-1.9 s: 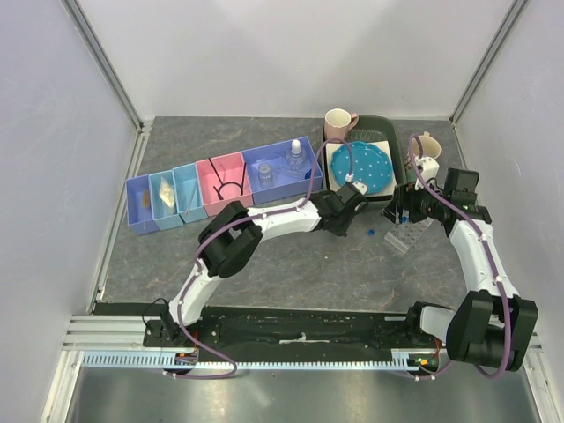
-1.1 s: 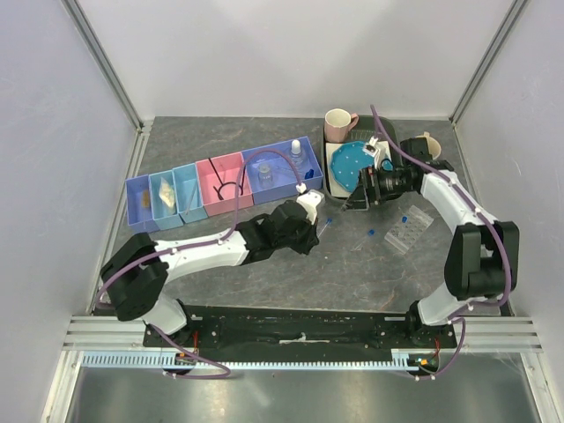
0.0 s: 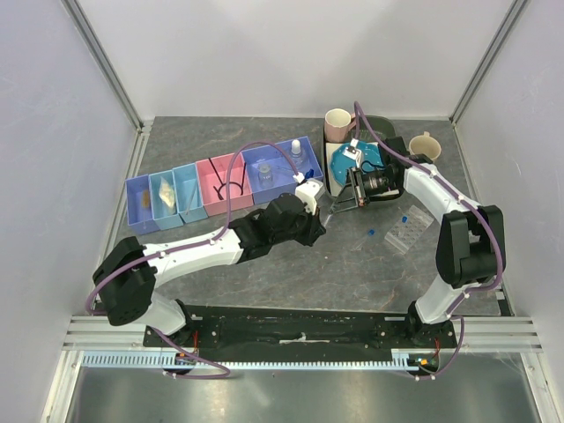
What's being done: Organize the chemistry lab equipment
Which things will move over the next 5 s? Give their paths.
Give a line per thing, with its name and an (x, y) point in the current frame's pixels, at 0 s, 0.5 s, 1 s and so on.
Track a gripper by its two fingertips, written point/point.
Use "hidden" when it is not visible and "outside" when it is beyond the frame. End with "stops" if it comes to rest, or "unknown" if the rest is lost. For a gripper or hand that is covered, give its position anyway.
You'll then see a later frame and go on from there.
blue-capped test tube: (328, 219) (333, 219) (382, 215) (412, 211) (412, 212) (411, 217) (406, 228) stops
robot's left gripper: (323, 229)/(324, 229) (302, 212)/(323, 221) (270, 212)/(291, 216) (271, 213)/(291, 218) (271, 214)/(291, 218) (272, 215)/(291, 219) (274, 217)/(293, 220) (280, 218)/(298, 222) (325, 224)/(339, 231) (348, 240)/(361, 247) (354, 238)/(361, 242)
robot's right gripper: (329, 211)/(330, 211) (335, 208)/(336, 208) (378, 205)/(380, 203) (418, 214)/(421, 213) (413, 213)/(416, 212) (411, 212)/(415, 211) (407, 225)/(414, 223) (405, 212)/(421, 208) (397, 203)/(421, 196) (395, 194)/(419, 189) (395, 193)/(417, 190)

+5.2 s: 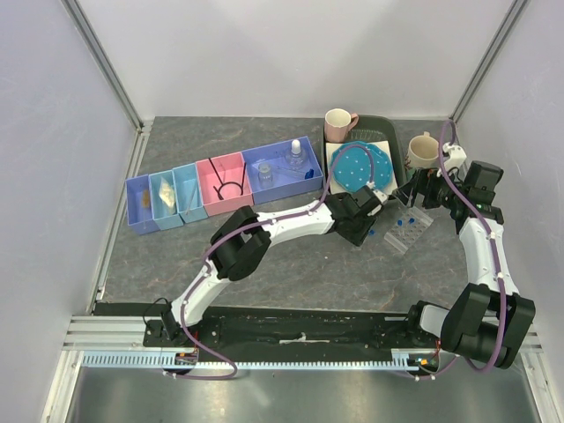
blue-capped test tube: (363, 241) hidden hidden hidden (339, 215) (340, 212) (342, 212) (364, 215) (390, 214) (414, 208) (413, 209)
robot's left gripper: (354, 238)/(361, 243) (353, 241)/(358, 245) (350, 245)/(351, 246) (332, 236)/(333, 237) (332, 225)/(333, 226) (333, 224)/(334, 225) (335, 222)/(336, 222) (301, 205)/(320, 213) (261, 193)/(287, 201) (253, 200)/(280, 206) (251, 202)/(278, 209)
robot's right gripper: (395, 191)/(418, 189) (395, 190)/(418, 188) (395, 191)/(418, 189) (369, 203)/(388, 192) (349, 206)/(356, 203) (340, 209)/(344, 208) (338, 205)/(338, 205) (345, 204)/(346, 203) (400, 203)/(403, 202) (421, 197)/(425, 196) (415, 204)/(418, 204)

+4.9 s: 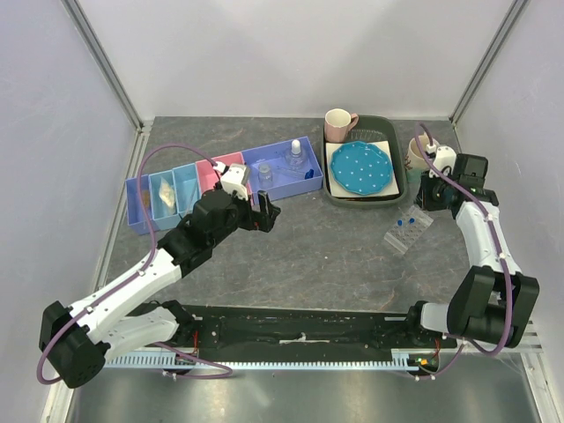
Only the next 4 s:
blue-capped test tube: (413, 208) (411, 212) (410, 213) (408, 223) stops
robot's left gripper: (252, 201)/(278, 208) (252, 203)/(279, 210) (254, 204)/(280, 211) (254, 205)/(280, 212) (254, 204)/(280, 211) (230, 179)/(260, 182) (206, 160)/(238, 161) (200, 162)/(233, 163) (193, 173)/(226, 174)
robot's right gripper: (417, 200)/(420, 200) (412, 211)/(415, 211) (411, 210)/(414, 210) (405, 218)/(412, 217) (405, 211)/(417, 208) (400, 182)/(426, 173) (414, 152)/(445, 148) (428, 141)/(461, 146) (430, 141)/(462, 148)

